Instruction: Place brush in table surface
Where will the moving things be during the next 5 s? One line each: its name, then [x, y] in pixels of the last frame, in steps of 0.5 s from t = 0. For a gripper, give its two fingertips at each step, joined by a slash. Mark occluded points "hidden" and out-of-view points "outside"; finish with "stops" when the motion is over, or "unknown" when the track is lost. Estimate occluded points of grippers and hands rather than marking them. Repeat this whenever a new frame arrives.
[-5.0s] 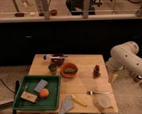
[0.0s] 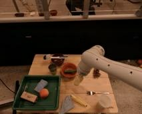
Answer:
robot's right gripper: [77, 85]/[79, 70] [73, 86]/[76, 70] [70, 86]/[75, 70] [69, 80]/[70, 65] [67, 76]/[68, 61] [65, 72]/[65, 57] [64, 69]/[63, 54] [63, 66]/[62, 53] [63, 64]/[62, 51] stops

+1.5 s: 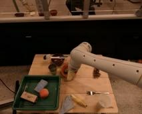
robot's right gripper: [69, 80]/[70, 65] [67, 76]/[68, 61] [65, 72]/[65, 57] [64, 69]/[63, 54] [63, 66]/[62, 53] [63, 64]/[62, 51] [62, 65]/[62, 52] [62, 64]/[62, 52] [62, 65]/[62, 53] [62, 66]/[63, 54] [62, 67]/[63, 55]

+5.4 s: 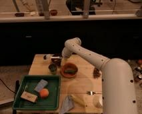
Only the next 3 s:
robot's right gripper: [62, 66]/[62, 54] [60, 63]/[60, 54] [59, 62]/[59, 53] [59, 62]/[58, 54] [59, 63]/[58, 55] [59, 63]/[59, 58] [59, 60]/[59, 59]

